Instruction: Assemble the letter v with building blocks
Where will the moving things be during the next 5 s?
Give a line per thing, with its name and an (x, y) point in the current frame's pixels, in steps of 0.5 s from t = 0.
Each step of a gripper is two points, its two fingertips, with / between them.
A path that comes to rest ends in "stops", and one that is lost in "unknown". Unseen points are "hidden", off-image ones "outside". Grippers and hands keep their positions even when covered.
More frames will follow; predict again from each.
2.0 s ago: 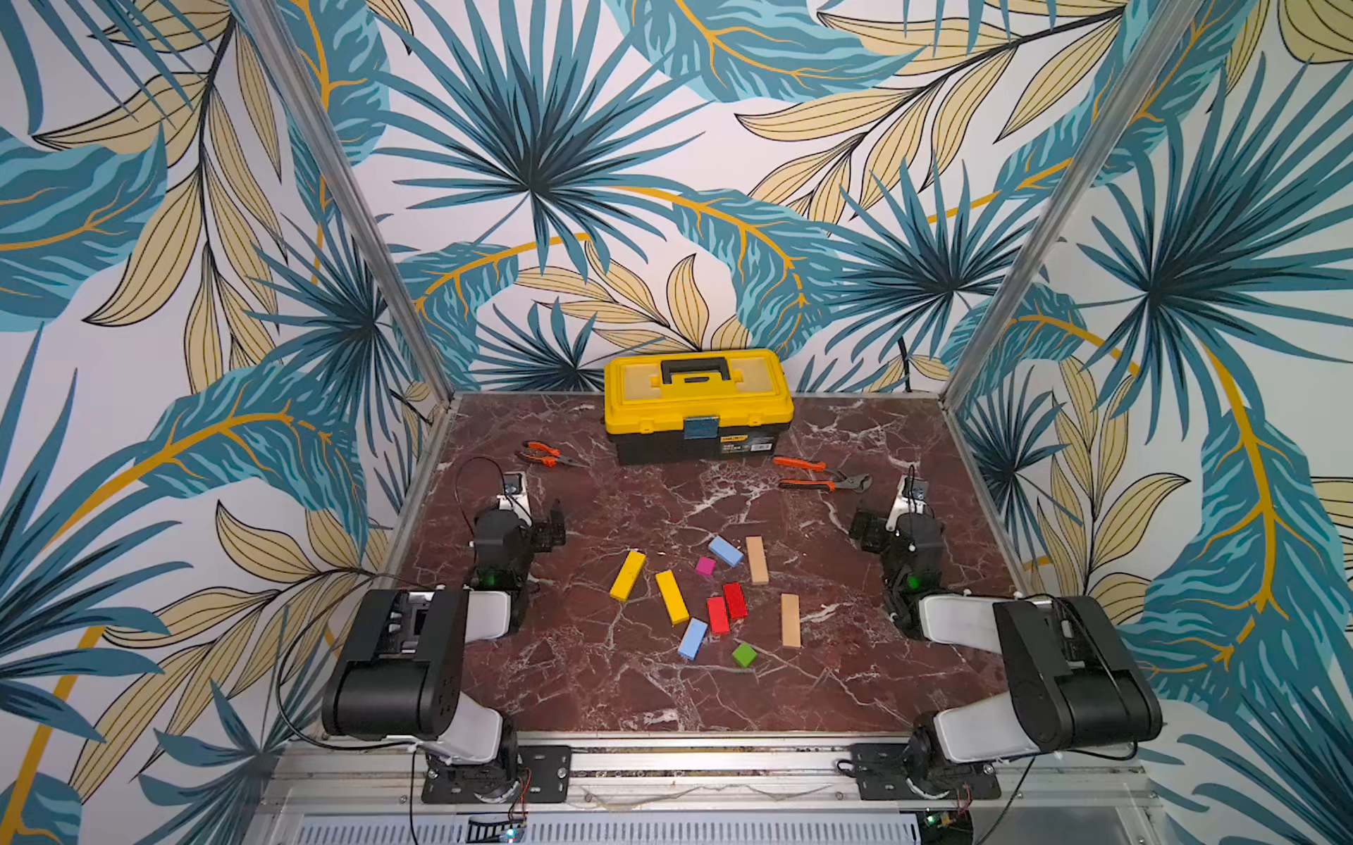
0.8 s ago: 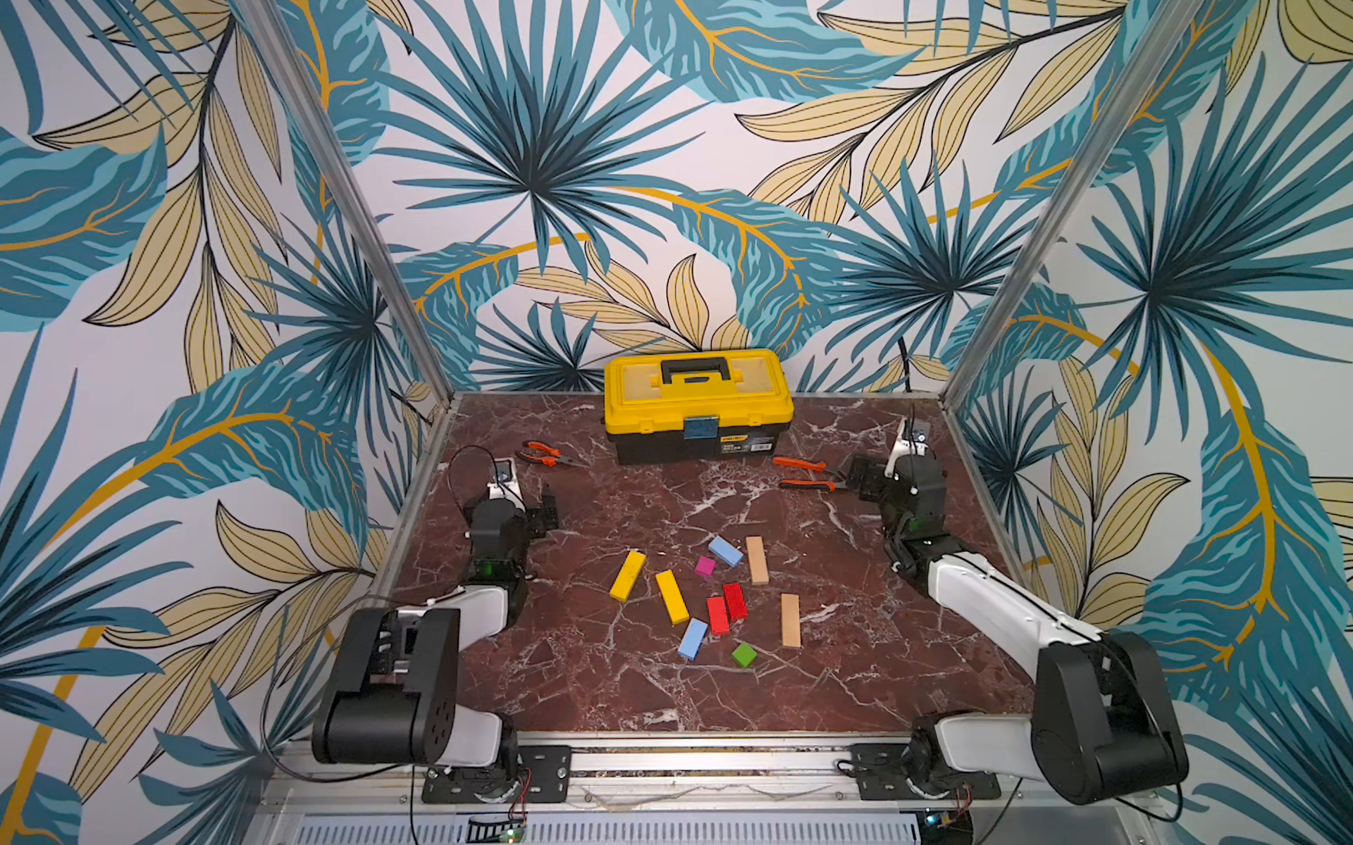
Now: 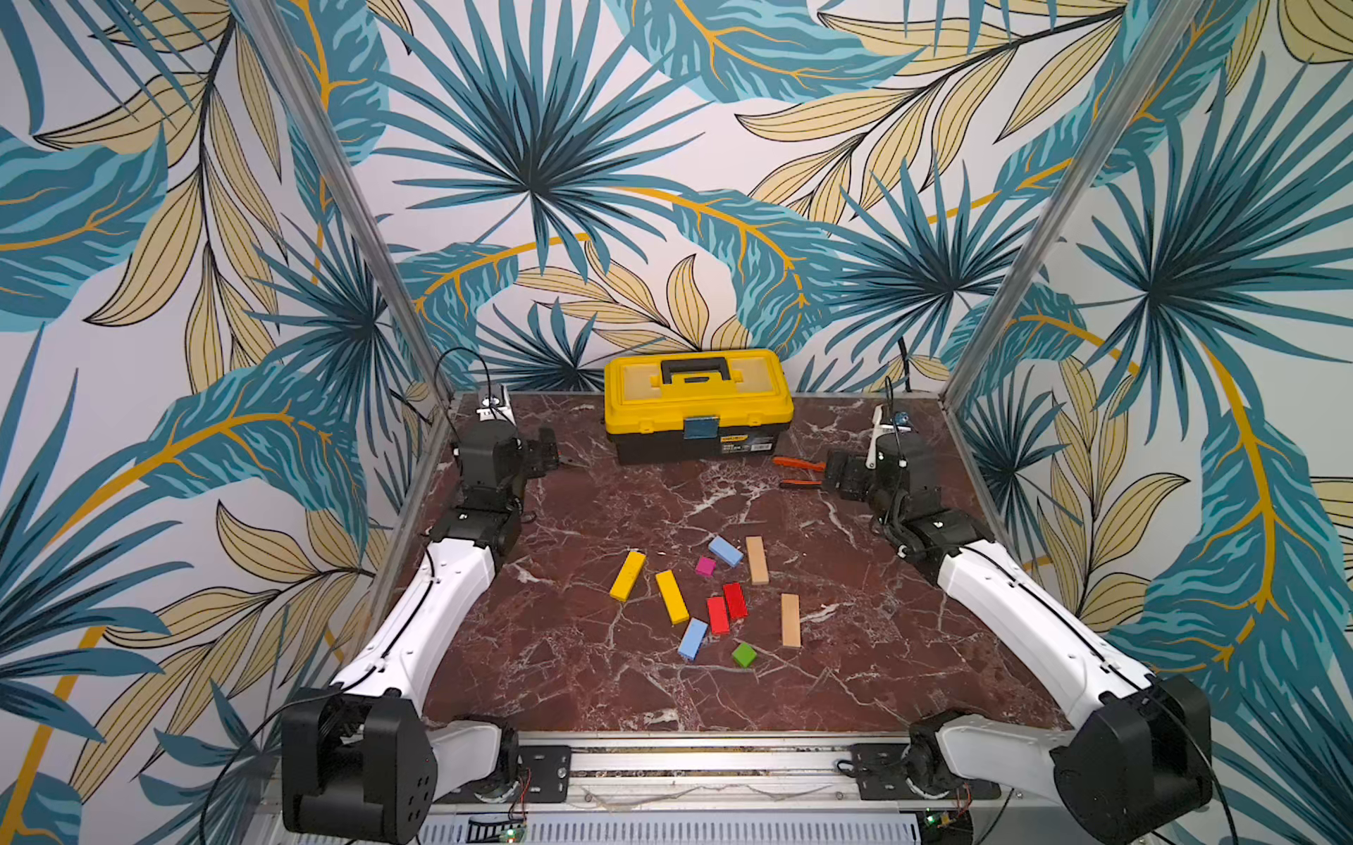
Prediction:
long yellow block: (628, 575) (628, 575) (628, 575) (628, 575) (628, 575) (628, 575) (632, 577) (622, 567) (606, 555) stops
robot's left gripper: (479, 433)/(540, 425) (525, 480)/(581, 479) (575, 501)/(625, 506) (603, 545)/(650, 554) (602, 570)/(646, 579) (608, 578)/(640, 584) (623, 577)/(638, 580) (604, 565)/(620, 565) (590, 557)/(605, 553) stops
robot's right gripper: (831, 452)/(888, 459) (835, 480)/(892, 489) (838, 492)/(895, 502) (840, 502)/(897, 512) (842, 508)/(899, 519) (843, 510)/(900, 521) (844, 512)/(900, 522) (841, 515)/(898, 523) (819, 514)/(875, 515) (810, 513)/(865, 510) (808, 514)/(863, 510)

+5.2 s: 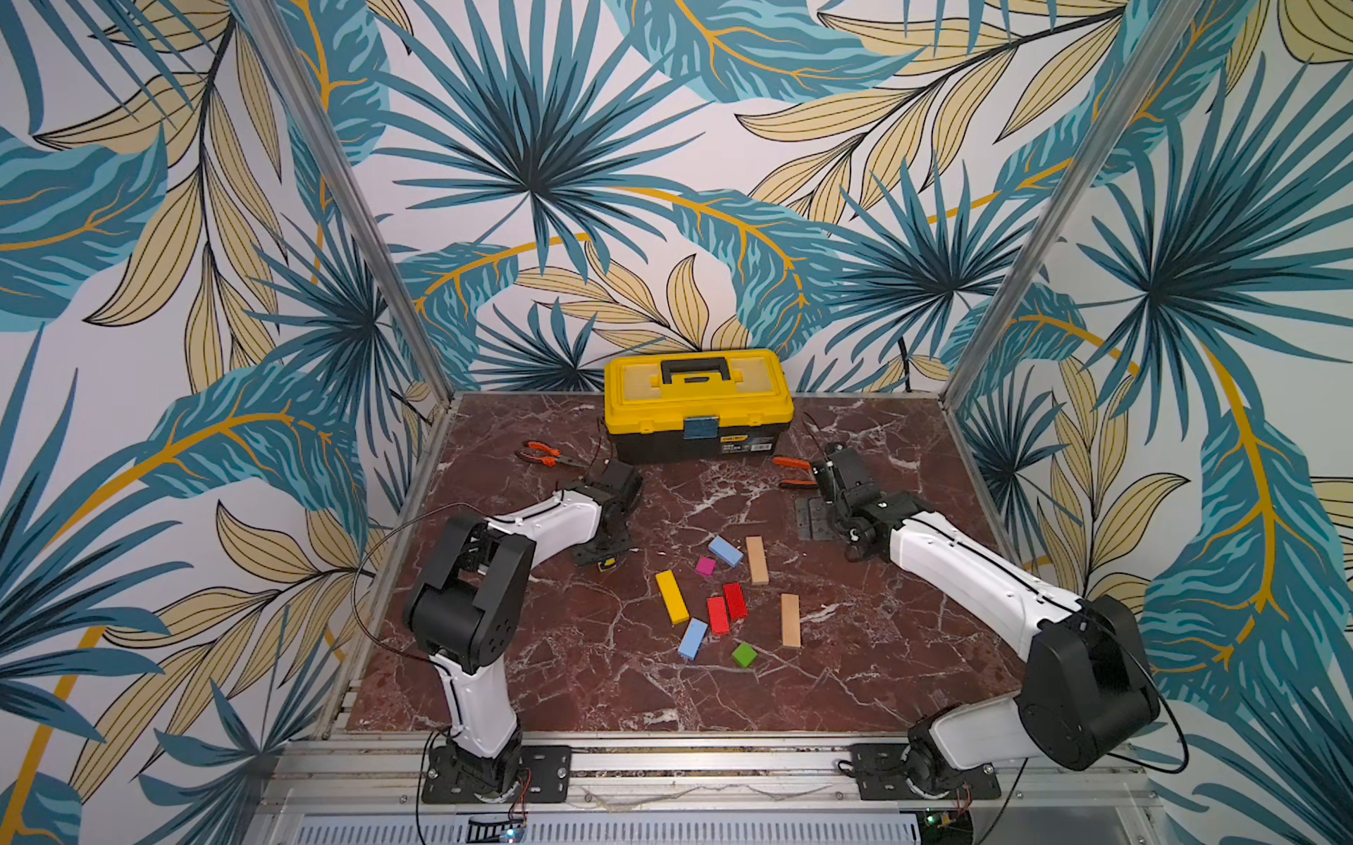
robot's left gripper: (586, 557)/(610, 549) (579, 560)/(617, 548) (579, 547)/(625, 534) (572, 524)/(622, 511) (549, 486)/(604, 472) stops
robot's right gripper: (807, 514)/(862, 510) (803, 516)/(858, 510) (789, 522)/(843, 513) (751, 543)/(802, 527) (724, 581)/(773, 561) (728, 616)/(776, 592) (736, 625)/(784, 601) (730, 624)/(777, 601) (723, 621)/(763, 602) (719, 615)/(751, 602) (723, 610)/(742, 602)

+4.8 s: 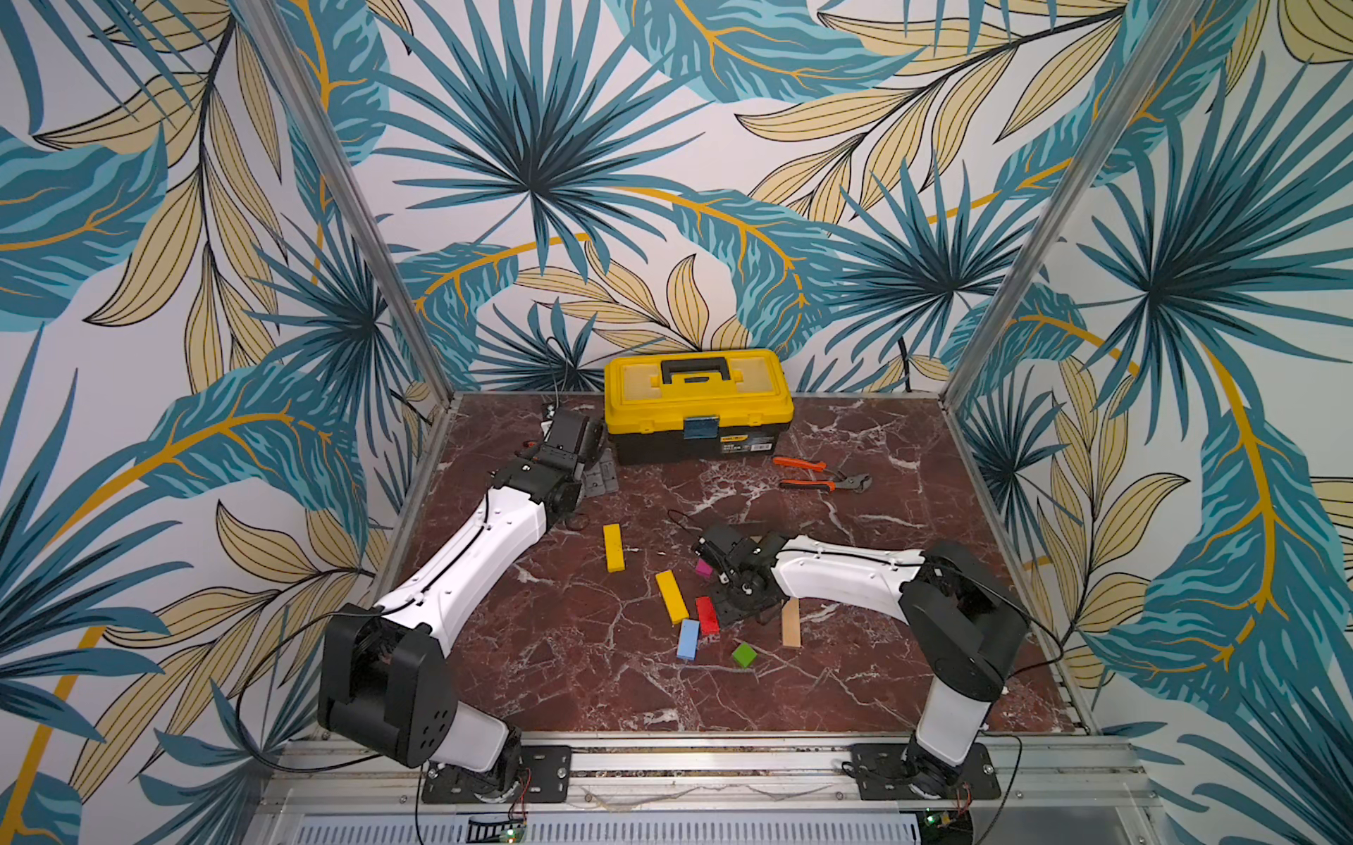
robot's left gripper: (542, 480)/(598, 467) (544, 480)/(600, 468) (544, 480)/(599, 468) (527, 480)/(582, 464) (495, 486)/(550, 464) (465, 496)/(518, 469) (460, 499)/(513, 472) stops
robot's right gripper: (721, 611)/(744, 602) (727, 608)/(742, 602) (735, 599)/(750, 592) (680, 579)/(695, 572) (643, 593)/(658, 585) (632, 597)/(647, 590) (626, 604)/(641, 597) (623, 605)/(638, 599) (622, 595)/(638, 590) stops

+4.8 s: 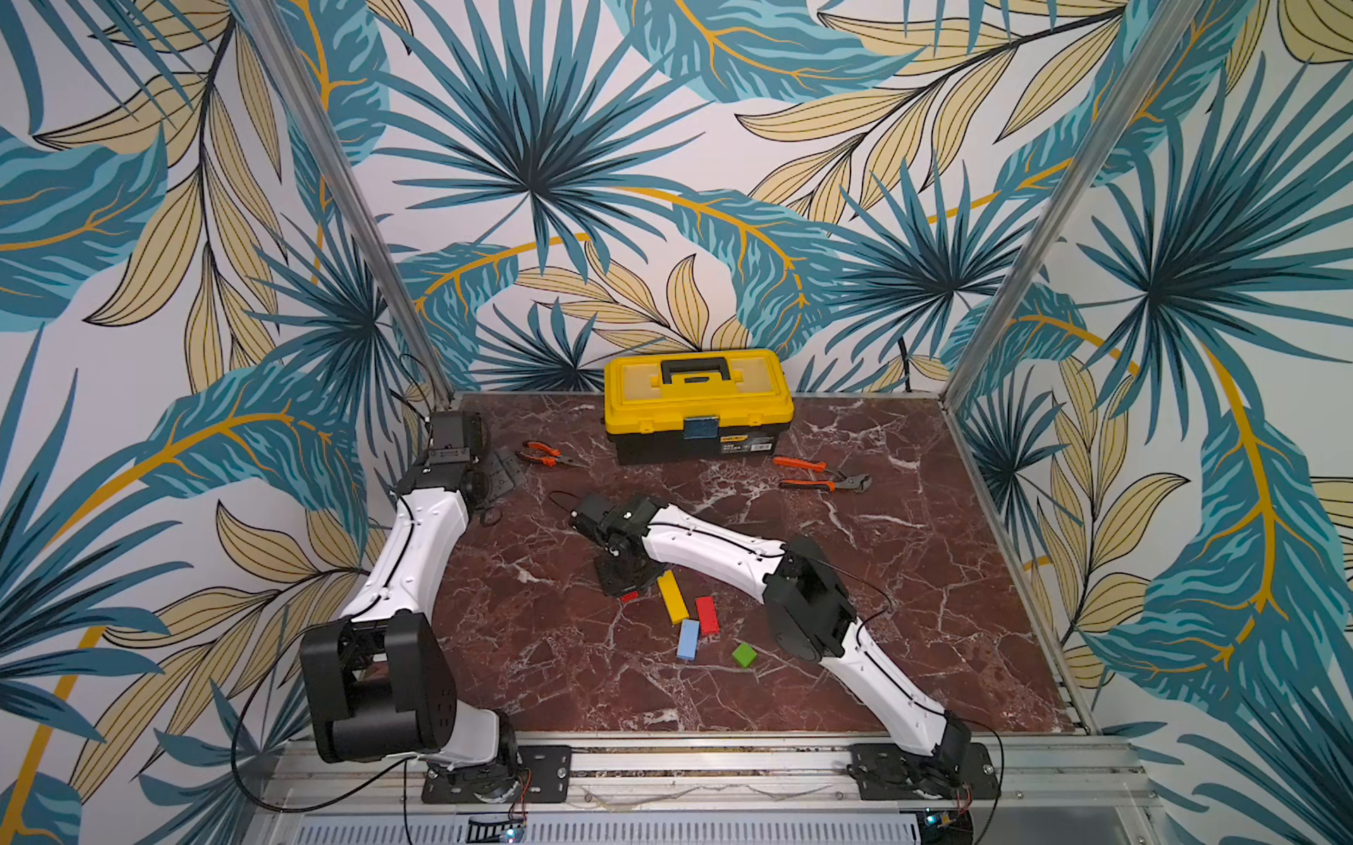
robot's right gripper: (616, 589)/(632, 584) (614, 589)/(634, 583) (610, 584)/(641, 573) (603, 566)/(635, 555) stops

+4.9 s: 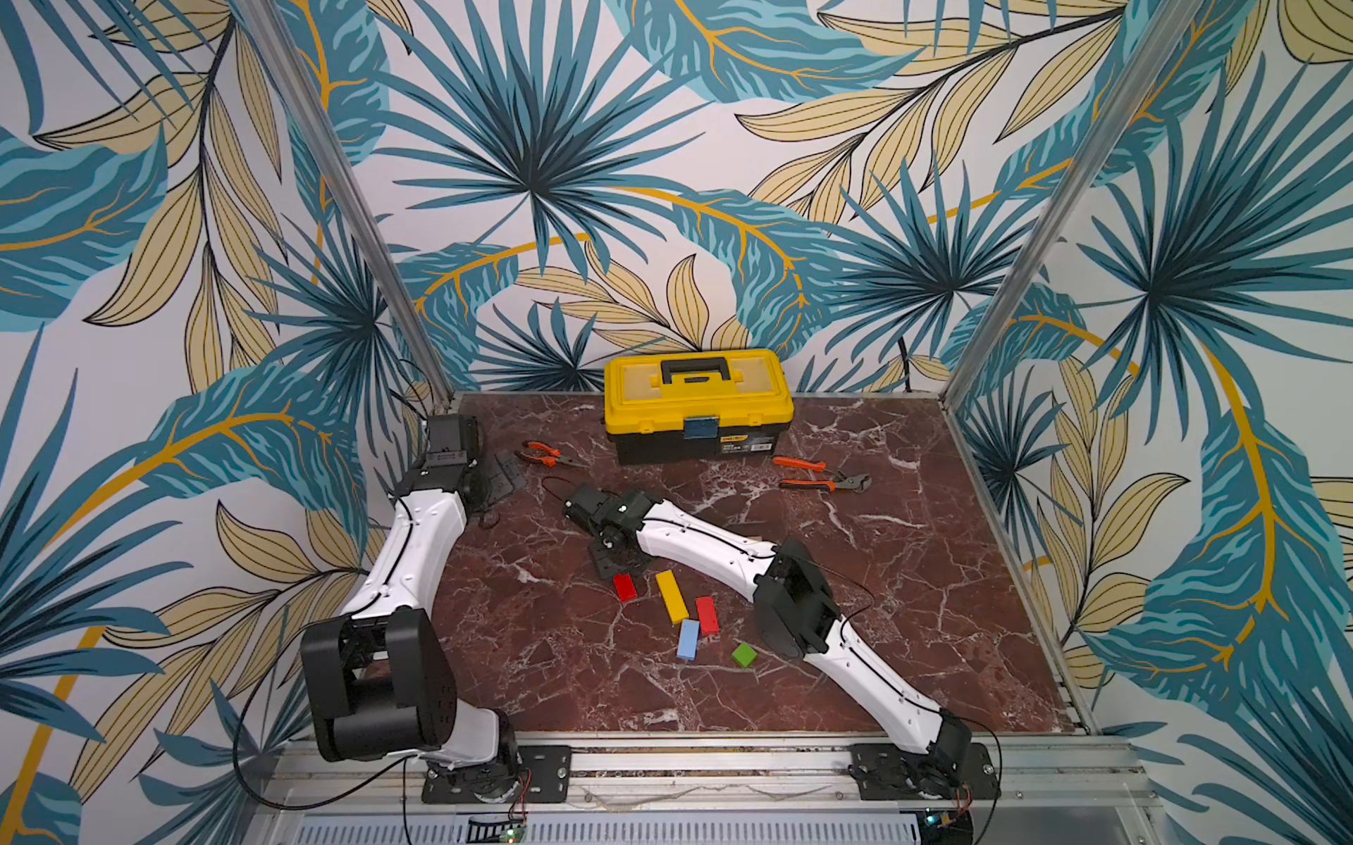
red block: (708, 615) (708, 615) (708, 615) (708, 615) (708, 615) (717, 615) (734, 623) stops
long yellow block: (672, 596) (672, 596) (672, 596) (672, 596) (676, 596) (689, 594) (717, 591) stops
robot's right gripper: (607, 568)/(637, 555) (611, 568)/(642, 554) (624, 564)/(657, 547) (655, 590)/(687, 574) (663, 596)/(691, 582) (681, 597)/(697, 589) (710, 599)/(727, 591) (715, 602)/(745, 590) (709, 582)/(740, 574) stops

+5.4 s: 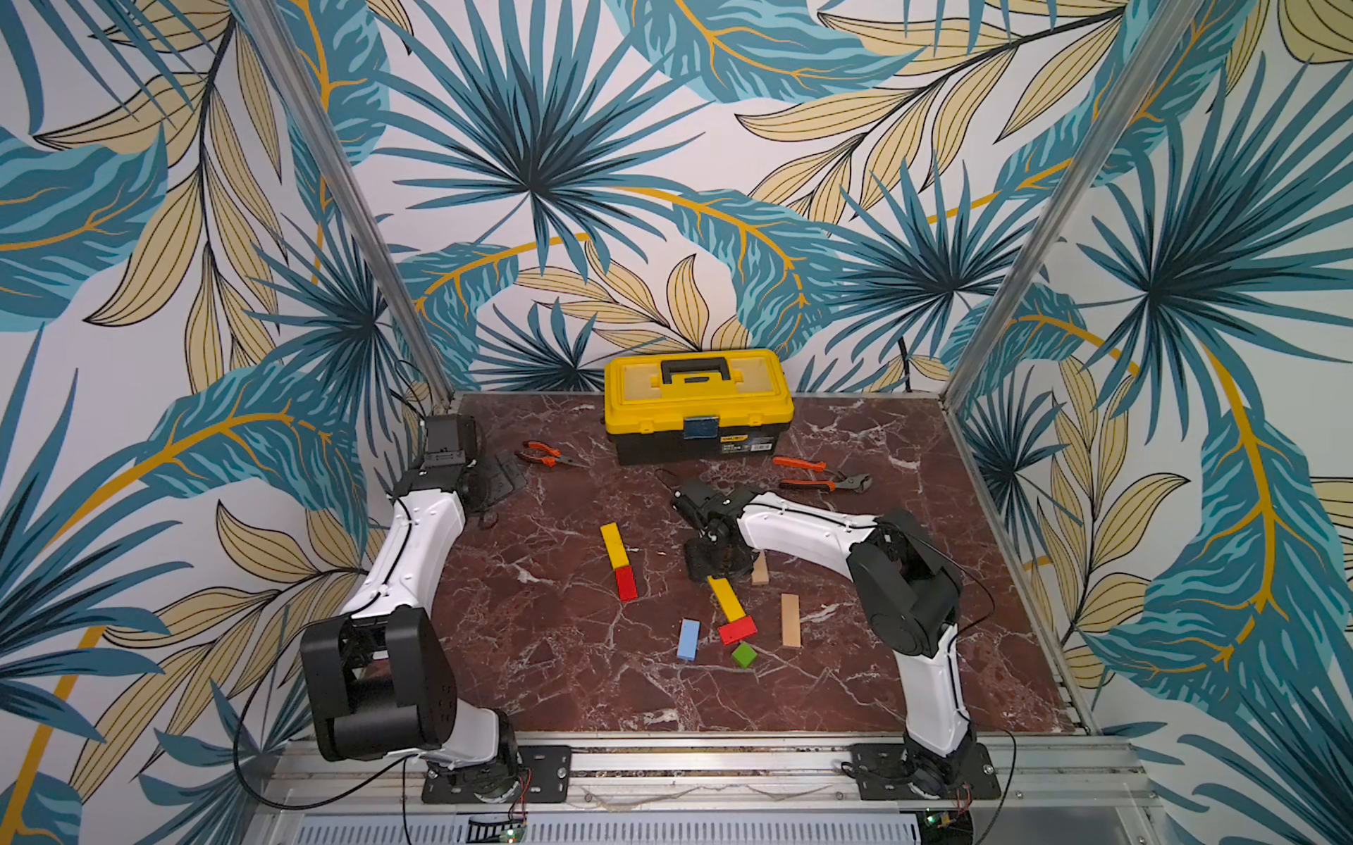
robot's right gripper: (695, 575)/(728, 570) (689, 568)/(719, 562) (699, 569)/(717, 564) (689, 572)/(704, 567) (661, 603)/(676, 595) (638, 608)/(653, 601) (636, 620)/(651, 613) stops

